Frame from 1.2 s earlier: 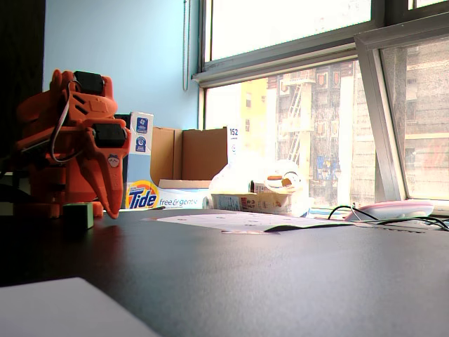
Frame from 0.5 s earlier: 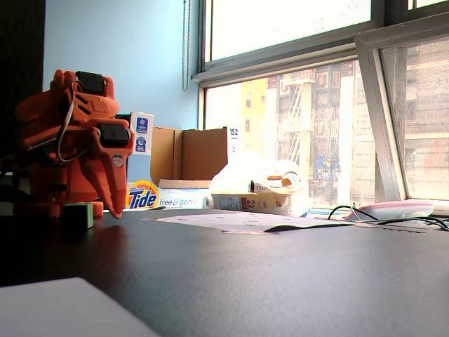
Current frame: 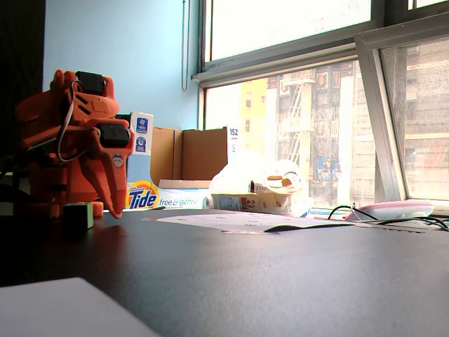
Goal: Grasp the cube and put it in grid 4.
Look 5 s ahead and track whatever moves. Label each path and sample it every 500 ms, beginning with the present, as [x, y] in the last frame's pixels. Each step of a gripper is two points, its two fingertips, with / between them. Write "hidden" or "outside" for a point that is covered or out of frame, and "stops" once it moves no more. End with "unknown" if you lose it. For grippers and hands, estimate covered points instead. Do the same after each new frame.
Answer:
green cube: [78, 217] [78, 217] [78, 217] [78, 217] [78, 217] [78, 217] [90, 194] [101, 171] [165, 148] [265, 124] [284, 167]
orange gripper: [115, 216]/[119, 218] [107, 206]/[109, 207] [98, 197]/[100, 197] [90, 187]/[91, 187] [71, 200]/[54, 185] [74, 217]/[57, 207] [85, 194]/[77, 187] [96, 171]/[97, 167] [158, 150]/[169, 146] [253, 130]/[276, 124] [274, 172]/[296, 169]

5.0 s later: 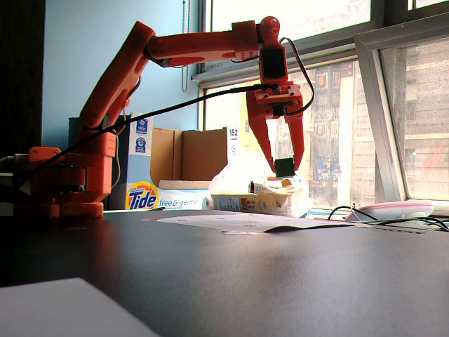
green cube: [284, 167] [283, 183] [282, 199] [281, 211] stops
orange gripper: [274, 172]/[296, 169] [272, 183]/[297, 182] [270, 195]/[298, 194] [269, 204]/[298, 204] outside outside outside [128, 201]/[131, 200] stops

